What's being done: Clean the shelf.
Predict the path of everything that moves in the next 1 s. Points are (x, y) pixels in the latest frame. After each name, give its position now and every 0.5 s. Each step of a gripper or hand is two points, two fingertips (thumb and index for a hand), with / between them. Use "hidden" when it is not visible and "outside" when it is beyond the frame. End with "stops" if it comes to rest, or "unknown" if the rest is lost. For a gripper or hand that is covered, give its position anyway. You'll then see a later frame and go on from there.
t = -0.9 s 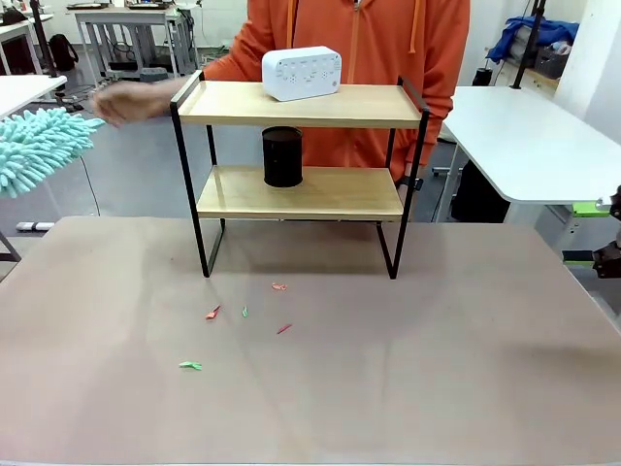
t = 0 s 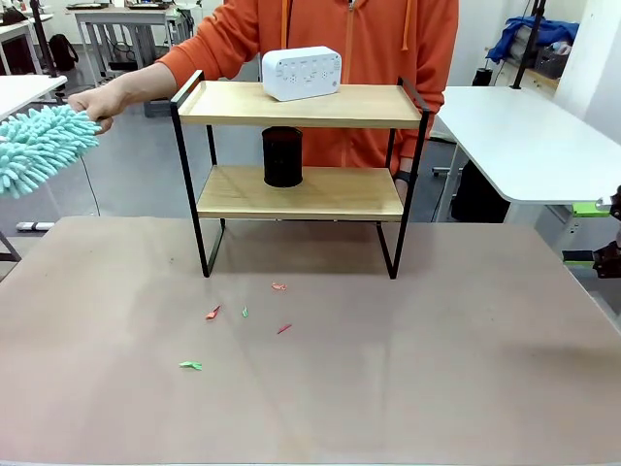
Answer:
teal fluffy duster: (41, 149) (55, 141) (162, 57)
hand on the left: (81, 117)/(71, 110) (105, 118)/(95, 110) (194, 98)/(188, 98)
robot's left gripper: (28, 147)/(30, 165) (31, 128)/(38, 172) (72, 117)/(88, 184)

